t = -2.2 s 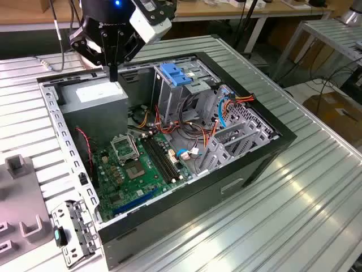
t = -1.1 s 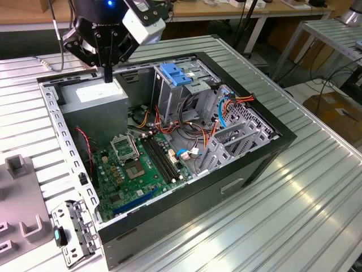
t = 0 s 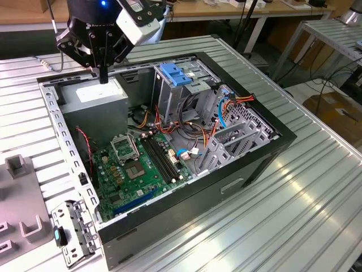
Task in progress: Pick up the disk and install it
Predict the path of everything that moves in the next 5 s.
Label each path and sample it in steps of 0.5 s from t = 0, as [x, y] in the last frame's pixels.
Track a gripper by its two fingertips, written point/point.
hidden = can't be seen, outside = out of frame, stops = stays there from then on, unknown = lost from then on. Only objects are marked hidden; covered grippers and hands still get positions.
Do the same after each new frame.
gripper: [105, 84]/[104, 84] [103, 84]/[103, 84] [101, 84]/[101, 84] [100, 85]/[99, 85] [97, 85]/[97, 85] [95, 86]/[94, 86] [93, 86]/[92, 86] [90, 87]/[90, 87] [87, 88]/[87, 88] [84, 88]/[84, 88] [82, 89]/[81, 89]

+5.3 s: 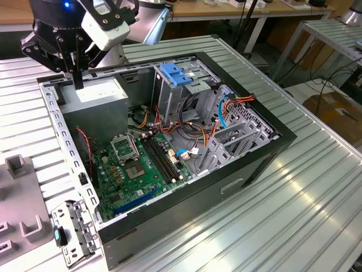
gripper: [80, 89]/[80, 90] [78, 90]/[78, 90] [76, 91]/[76, 91] [74, 91]/[74, 91] [71, 92]/[71, 92] [69, 92]/[69, 92] [67, 93]/[66, 93] [64, 94]/[63, 94] [61, 94]/[61, 94] [58, 95]/[57, 95] [52, 97]/[52, 97]

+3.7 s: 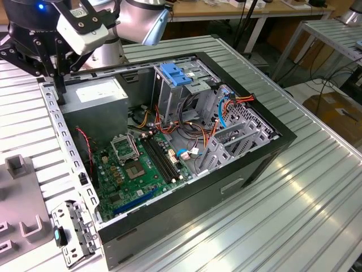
gripper: [63, 94]/[63, 94] [60, 95]/[59, 95] [56, 96]/[56, 96] [50, 97]/[50, 97] [46, 98]/[45, 98] [41, 99]/[40, 99] [35, 100]/[35, 100] [30, 101]/[29, 102] [24, 103]/[24, 103] [18, 104]/[17, 104] [12, 106]/[12, 106]

